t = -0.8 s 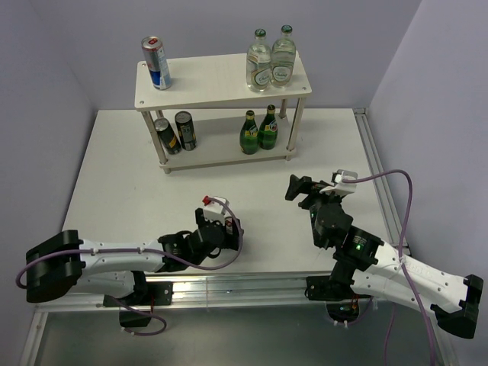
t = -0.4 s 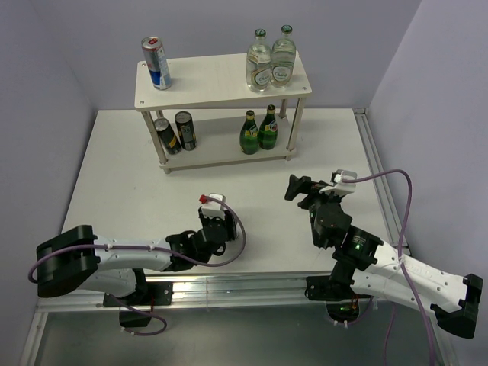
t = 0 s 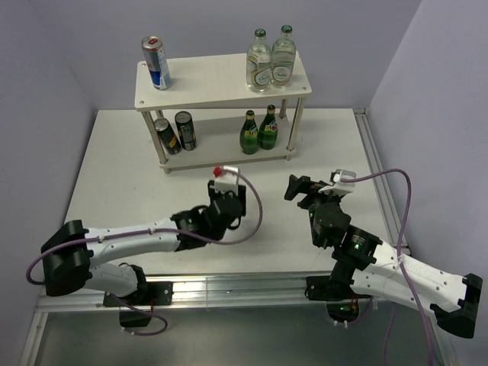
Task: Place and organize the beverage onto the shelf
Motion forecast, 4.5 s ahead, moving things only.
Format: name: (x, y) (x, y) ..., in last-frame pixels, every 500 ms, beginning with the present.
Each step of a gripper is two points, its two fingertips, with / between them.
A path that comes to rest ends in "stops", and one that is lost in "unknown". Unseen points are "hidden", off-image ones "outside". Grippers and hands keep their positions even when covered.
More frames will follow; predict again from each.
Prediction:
silver and blue drink can: hidden (191, 48) (181, 58) (178, 62) stops
robot's left gripper: (227, 190)/(243, 192) (180, 50)/(201, 47) (169, 53)/(188, 51) (168, 56)/(187, 54) (164, 57)/(191, 56) (165, 60)/(194, 59) (164, 86)/(196, 84) (137, 134)/(172, 131) (120, 132)/(156, 128) (123, 133)/(158, 130)
robot's right gripper: (293, 175)/(320, 180) (296, 173)/(322, 180) (298, 172)/(325, 179) (298, 172)/(324, 179) (298, 172)/(324, 179) (297, 173)/(323, 179) (296, 172)/(323, 179) (294, 139)/(323, 140) (315, 129)/(342, 122) (309, 135)/(337, 127)

